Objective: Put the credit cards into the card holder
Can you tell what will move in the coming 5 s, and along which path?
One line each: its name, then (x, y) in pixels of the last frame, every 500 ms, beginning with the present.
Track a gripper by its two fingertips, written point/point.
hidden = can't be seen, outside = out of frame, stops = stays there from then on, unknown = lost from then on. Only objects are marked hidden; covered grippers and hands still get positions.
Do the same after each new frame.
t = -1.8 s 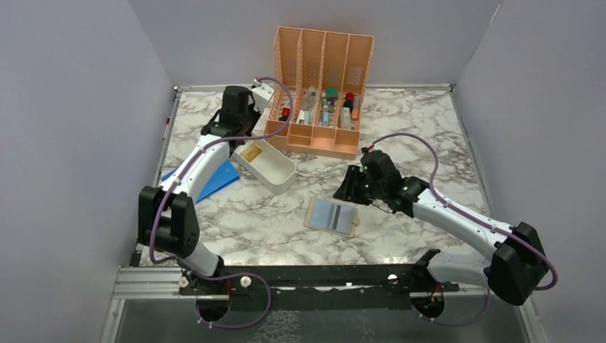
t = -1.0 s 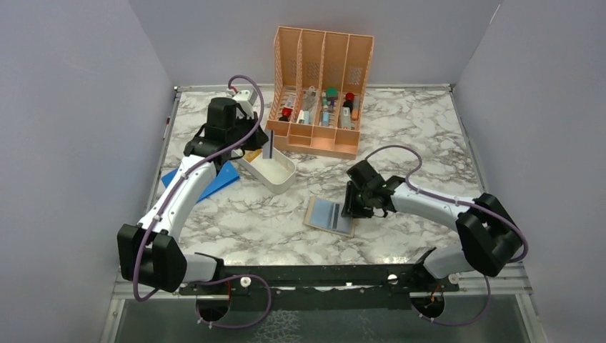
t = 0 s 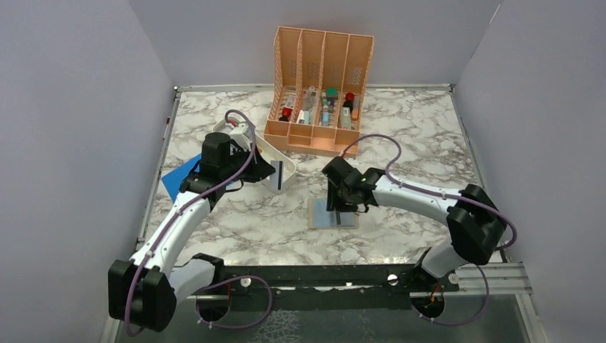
grey card with black stripe: (275, 175) (261, 172) (257, 171) (260, 176) (258, 175) (257, 174) (257, 174) (258, 175) (260, 175) (266, 179) (290, 193)
robot's left gripper: (275, 169)/(275, 169) (258, 165)/(258, 165) (256, 165)/(256, 165) (260, 170)/(260, 170) (257, 168)/(257, 168) (256, 168)/(256, 168) (263, 173)/(263, 173) (256, 168)/(256, 168) (255, 168)/(255, 168) (264, 172)/(264, 172) (291, 186)/(291, 186)
robot's right gripper: (328, 208)/(340, 209) (312, 212)/(324, 212) (319, 213)/(322, 213) (319, 213)/(320, 213) (315, 214)/(328, 214) (320, 212)/(321, 212) (321, 212)/(324, 212) (313, 213)/(331, 212) (316, 215)/(328, 214) stops

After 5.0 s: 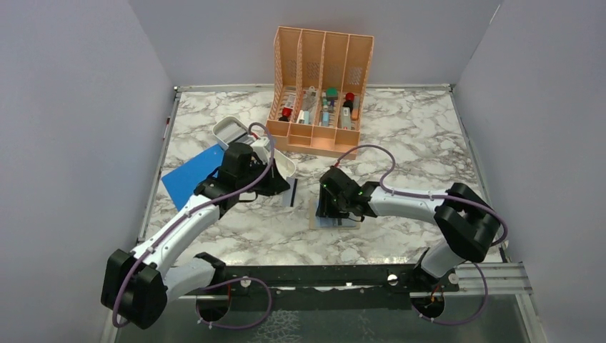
grey card with black stripe: (290, 192) (298, 207) (306, 213) (321, 212) (333, 216) (326, 207) (326, 210) (327, 213) stops
robot's left gripper: (290, 185)/(290, 185) (303, 202)/(303, 202) (308, 206)/(308, 206) (322, 206)/(322, 206) (334, 208)/(334, 208) (326, 199)/(326, 199) (327, 203)/(327, 203) (325, 207)/(326, 207) stops
robot's right gripper: (317, 214)/(329, 214) (320, 212)/(331, 214) (324, 211)/(335, 212) (337, 214)/(350, 215) (347, 208)/(359, 209) (345, 210)/(348, 210) (347, 211)/(349, 212) (346, 210)/(347, 210) (346, 210)/(348, 210) (351, 214)/(353, 214) (352, 213)/(355, 213)

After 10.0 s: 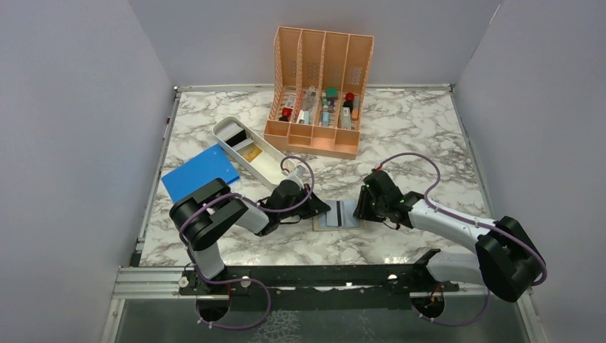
grey card with black stripe: (333, 213) (335, 214) (336, 214) (336, 214) (338, 214) (339, 214) (339, 214) (344, 214) (347, 215) stops
robot's left gripper: (329, 206)/(329, 206) (333, 207)/(333, 207) (331, 208)/(335, 207) (328, 211)/(334, 210) (333, 211)/(339, 210) (336, 212)/(342, 211) (331, 212)/(340, 210) (339, 212)/(348, 211) (341, 212)/(350, 211) (337, 208)/(345, 207) (296, 178)/(306, 176)
robot's right gripper: (354, 215)/(363, 216) (353, 215)/(363, 217) (352, 211)/(363, 212) (359, 208)/(369, 210) (360, 212)/(369, 214) (360, 212)/(369, 214) (360, 212)/(369, 214) (359, 212)/(368, 214) (359, 212)/(368, 214) (358, 208)/(368, 210) (345, 203)/(355, 205)

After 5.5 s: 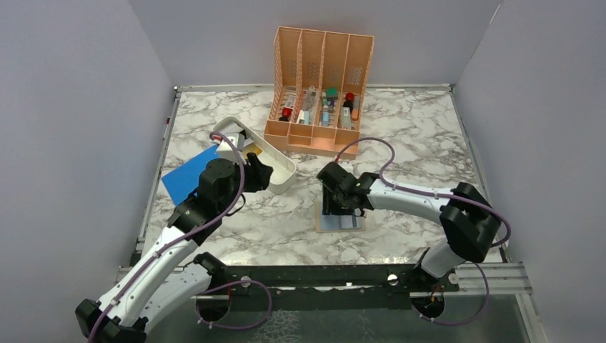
robot's left gripper: (259, 168)/(271, 168) (252, 168)/(265, 168) (264, 184)/(273, 184) (283, 193)/(288, 193) (308, 215)/(310, 215) (325, 208)/(327, 208) (340, 209)/(341, 209) (347, 213)/(348, 214) (325, 179)/(327, 179) (267, 143)/(279, 147) (244, 141)/(258, 153)
robot's right gripper: (324, 212)/(335, 213) (323, 216)/(333, 216) (327, 215)/(327, 215) (327, 212)/(327, 212) (331, 212)/(331, 212) (334, 210)/(334, 210) (341, 209)/(348, 209) (349, 204)/(356, 205) stops

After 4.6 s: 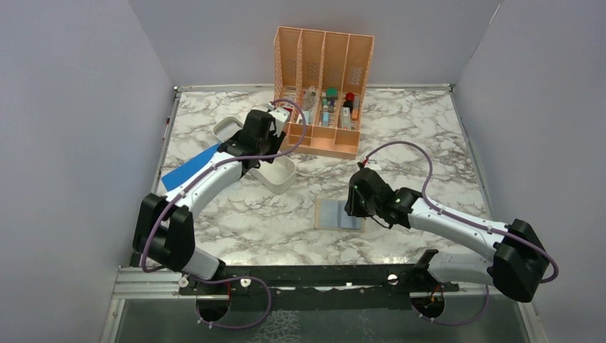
plain silver card: hidden hidden hidden hidden hidden hidden hidden hidden hidden (299, 168) (316, 188)
robot's left gripper: (260, 145)/(271, 150) (243, 143)/(257, 156) (237, 133)/(249, 146) (234, 129)/(243, 137) (231, 130)/(241, 140) (233, 128)/(239, 134) (234, 130)/(237, 134) (239, 130)/(239, 130) (244, 117)/(244, 117) (284, 140)/(284, 140) (318, 187)/(318, 187)

